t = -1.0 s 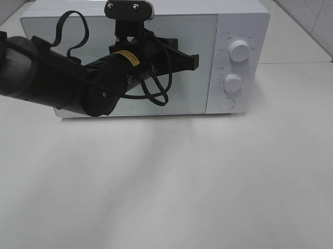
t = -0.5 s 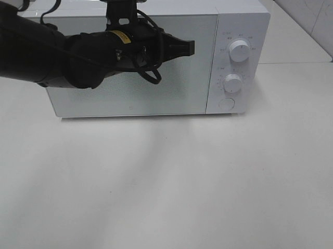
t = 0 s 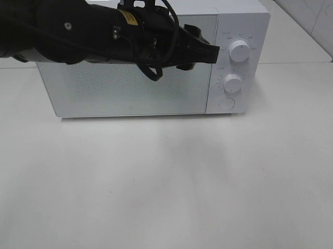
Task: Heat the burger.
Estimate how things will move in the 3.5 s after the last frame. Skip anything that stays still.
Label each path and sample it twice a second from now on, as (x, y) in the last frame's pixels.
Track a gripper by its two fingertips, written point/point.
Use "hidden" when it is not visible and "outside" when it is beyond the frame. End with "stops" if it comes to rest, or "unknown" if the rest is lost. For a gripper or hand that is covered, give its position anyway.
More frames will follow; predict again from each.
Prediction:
gripper: (214, 56)/(194, 48) (188, 67)/(171, 53) (91, 80)/(75, 60) outside outside outside outside outside

